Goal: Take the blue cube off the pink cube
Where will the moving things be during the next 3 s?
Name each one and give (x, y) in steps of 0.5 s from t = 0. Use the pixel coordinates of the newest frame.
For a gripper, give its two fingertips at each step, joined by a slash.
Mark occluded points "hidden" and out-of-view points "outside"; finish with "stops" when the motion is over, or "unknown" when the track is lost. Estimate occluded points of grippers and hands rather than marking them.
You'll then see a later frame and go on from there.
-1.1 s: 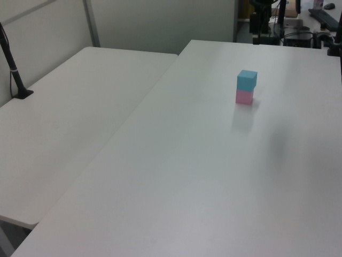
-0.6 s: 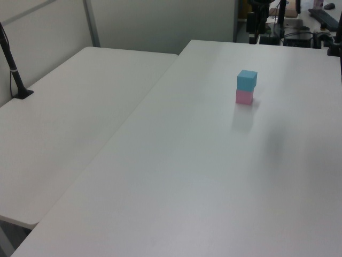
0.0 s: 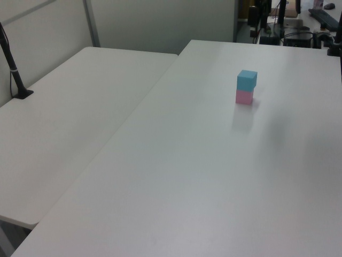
blue cube: (247, 80) (247, 80) (247, 80) (250, 75) (264, 62) (282, 61) (280, 67)
gripper: (263, 29)/(254, 37) (263, 46)/(255, 56) (254, 69)/(246, 80) (252, 76)/(247, 83) (273, 50)/(270, 56) (285, 63)/(283, 70) (279, 59)/(276, 69)

